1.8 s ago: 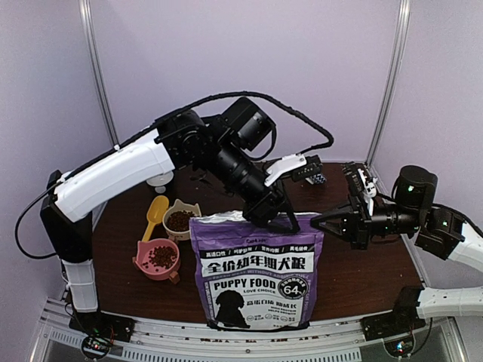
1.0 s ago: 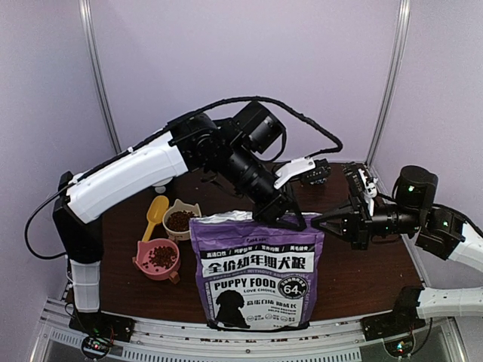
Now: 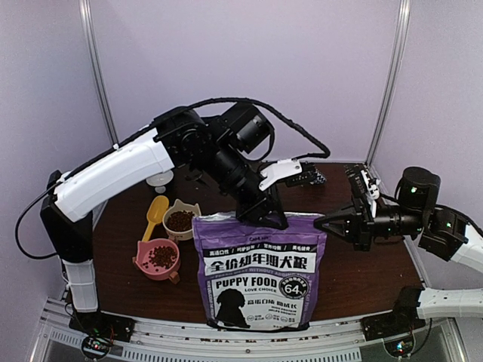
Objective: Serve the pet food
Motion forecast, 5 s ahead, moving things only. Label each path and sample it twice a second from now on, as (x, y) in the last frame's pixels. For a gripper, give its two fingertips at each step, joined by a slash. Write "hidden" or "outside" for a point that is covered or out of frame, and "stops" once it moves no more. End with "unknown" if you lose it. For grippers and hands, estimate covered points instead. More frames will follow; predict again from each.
purple puppy food bag: (259, 271) (257, 270) (257, 270) (262, 269) (268, 268) (273, 266) (275, 265) (277, 264) (279, 263) (285, 263) (291, 264)
robot's left gripper: (284, 222)/(285, 227) (279, 222)/(279, 222) (279, 223)/(279, 223) (279, 222)/(279, 224) (268, 225)/(268, 225) (261, 221)/(261, 224) (250, 219)/(250, 219) (241, 216)/(241, 216) (236, 212)/(237, 215) (231, 212)/(232, 212) (247, 217)/(247, 217)
robot's right gripper: (315, 223)/(315, 223) (312, 222)/(312, 216) (292, 221)/(291, 213) (290, 219)/(290, 219) (300, 219)/(300, 219) (305, 219)/(305, 219) (309, 218)/(309, 218) (311, 218)/(311, 218) (313, 218)/(313, 218) (316, 220)/(317, 216) (310, 204)/(314, 183)

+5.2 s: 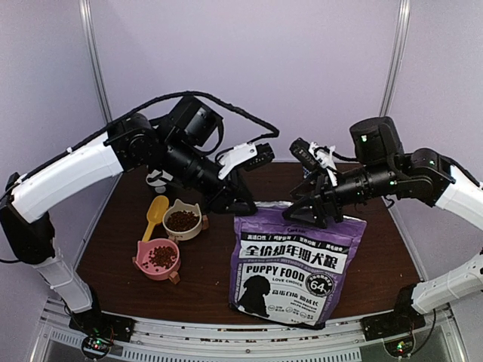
purple puppy food bag: (294, 264) (294, 264) (294, 263) (297, 262) (299, 261) (299, 259) (314, 237) (340, 205) (352, 193) stops
robot's left gripper: (253, 203)/(255, 211) (209, 188)/(216, 203) (193, 178)/(202, 190) (192, 177)/(201, 190) (191, 177)/(200, 189) (185, 172)/(195, 185) (173, 166)/(188, 178) (132, 175)/(153, 175) (127, 171)/(149, 169) (64, 191)/(87, 177) (81, 210)/(105, 203)
robot's right gripper: (284, 216)/(290, 197) (263, 215)/(268, 200) (264, 216)/(265, 211) (291, 214)/(291, 213) (311, 216)/(311, 216) (321, 219)/(324, 213) (332, 197)/(333, 197) (378, 167)/(378, 167) (358, 146)/(387, 147) (401, 152)/(426, 165) (389, 194)/(411, 206)

